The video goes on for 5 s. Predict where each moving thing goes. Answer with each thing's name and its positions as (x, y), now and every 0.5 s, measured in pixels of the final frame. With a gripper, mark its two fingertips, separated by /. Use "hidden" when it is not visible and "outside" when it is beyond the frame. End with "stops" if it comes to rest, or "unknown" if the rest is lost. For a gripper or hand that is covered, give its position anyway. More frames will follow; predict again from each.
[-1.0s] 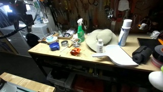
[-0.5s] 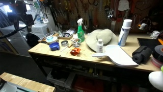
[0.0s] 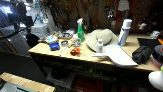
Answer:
blue plastic cup: (55, 47) (55, 47) (55, 47) (55, 47) (55, 47) (55, 47) (55, 47) (55, 45) (57, 36) (51, 33) (48, 35)
gripper: (29, 33)/(18, 31) (36, 39)/(28, 38) (40, 40)/(33, 40) (50, 42)/(45, 41) (55, 45)/(53, 44) (55, 49)/(54, 47) (54, 51)/(54, 50) (54, 48)/(54, 48) (57, 40)/(57, 40) (50, 35)/(50, 34) (51, 38)/(50, 38)

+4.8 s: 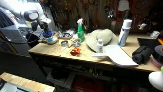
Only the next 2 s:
gripper: (49, 37)/(49, 37) (51, 38)/(51, 38) (50, 38)/(50, 38) (51, 39)/(50, 38) (54, 36)/(52, 33)

